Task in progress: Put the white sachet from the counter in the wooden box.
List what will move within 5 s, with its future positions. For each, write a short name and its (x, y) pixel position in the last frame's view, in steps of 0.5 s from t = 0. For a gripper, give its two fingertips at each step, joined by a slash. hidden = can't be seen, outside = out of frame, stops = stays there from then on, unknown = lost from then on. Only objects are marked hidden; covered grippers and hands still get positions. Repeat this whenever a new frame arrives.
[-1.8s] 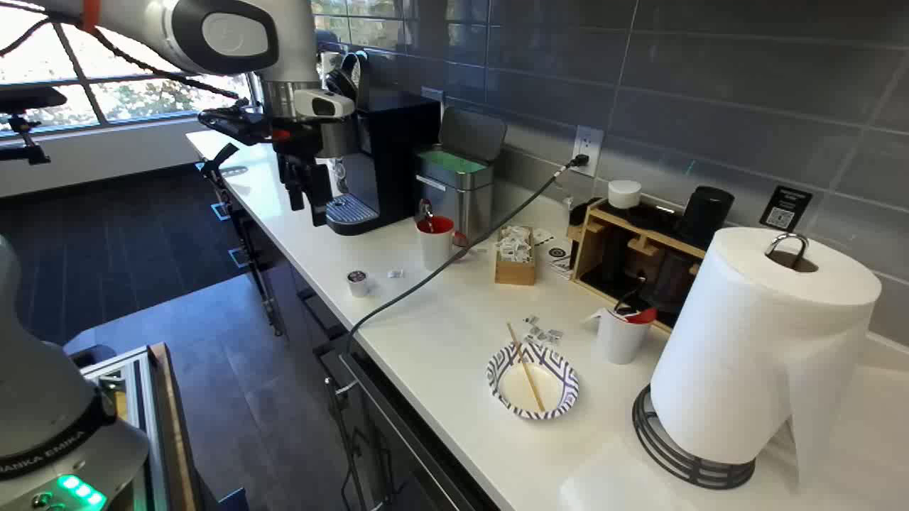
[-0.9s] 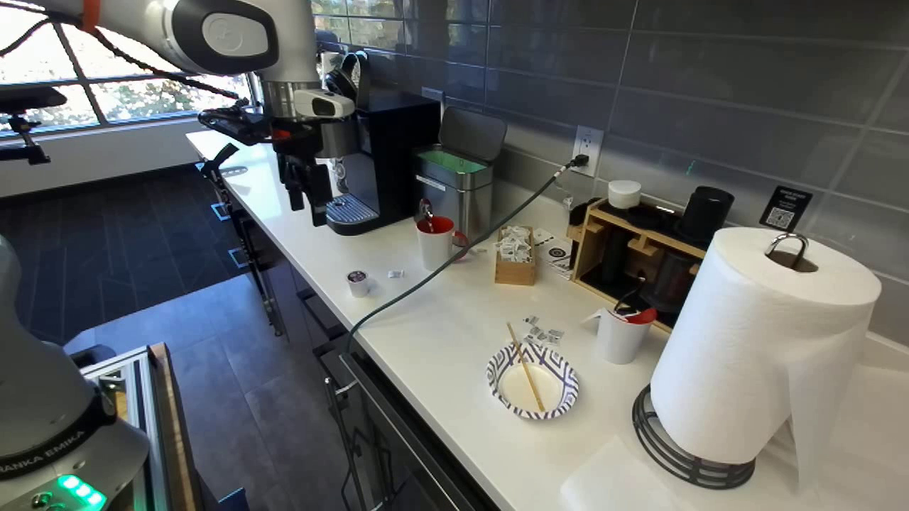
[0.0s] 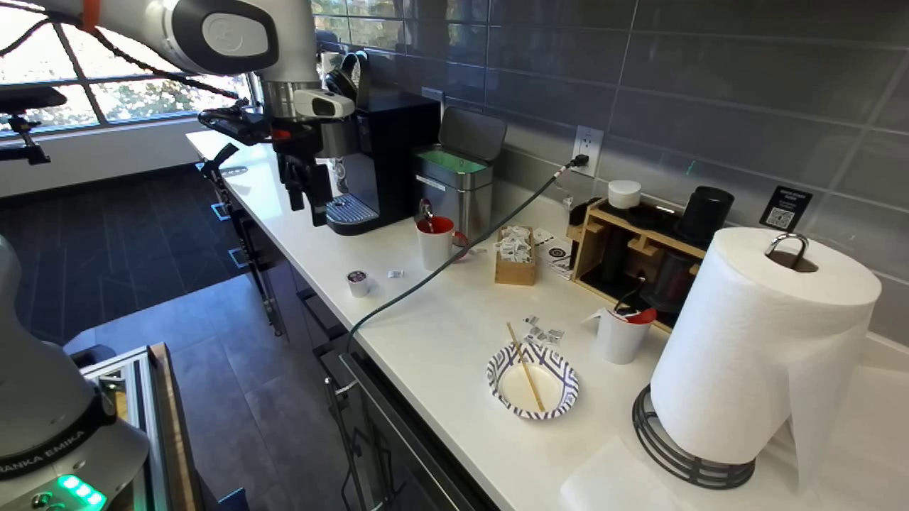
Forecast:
gripper: (321, 225)/(300, 211) (321, 225)/(300, 211) (321, 225)/(301, 210) (332, 207)/(313, 188) (341, 202)/(321, 184) (377, 217)/(362, 198) (392, 244)/(383, 228) (400, 262)/(391, 247) (399, 276)/(389, 259) stops

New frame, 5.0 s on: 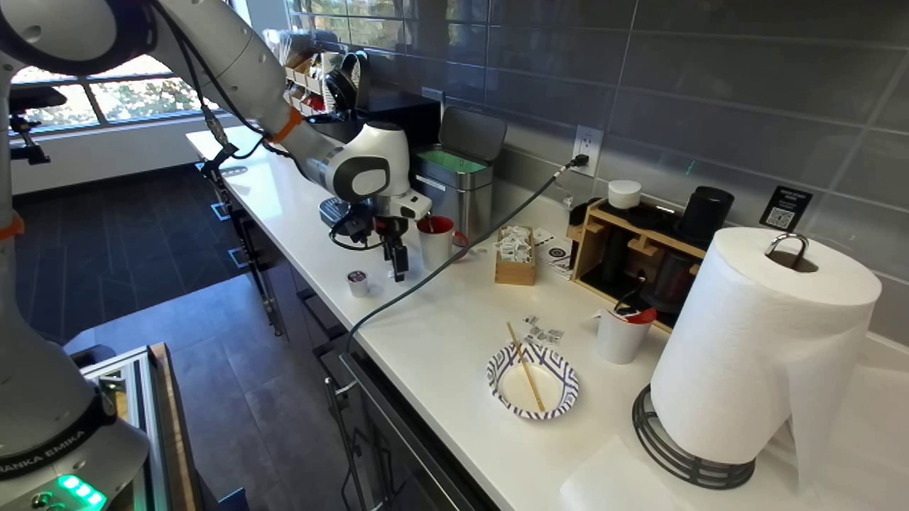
white sachet: (395, 274) (395, 274) (396, 273) (397, 272) (401, 266) (408, 232) (419, 208) (431, 188) (460, 185) (478, 199) (491, 210)
gripper: (400, 280)/(389, 261) (401, 281)/(392, 263) (399, 279)/(394, 271) (397, 275)/(397, 274) (401, 269)/(401, 269) (409, 236)/(409, 236) (420, 201)/(420, 201) (428, 191)/(428, 191) (462, 176)/(461, 176) (476, 203)/(476, 203) (496, 212)/(495, 211)

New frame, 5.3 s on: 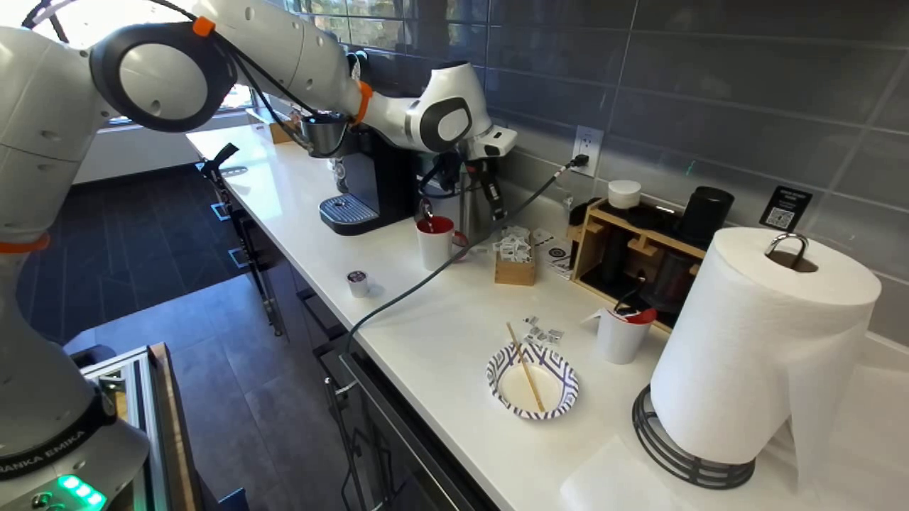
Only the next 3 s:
white sachet: (500, 217) (504, 222) (507, 231) stops
gripper: (500, 218)/(500, 218) (506, 222)/(505, 222) (506, 238)/(505, 238) (510, 239)/(505, 230) (496, 230)/(483, 213) (489, 226)/(467, 206) (474, 225)/(446, 201)

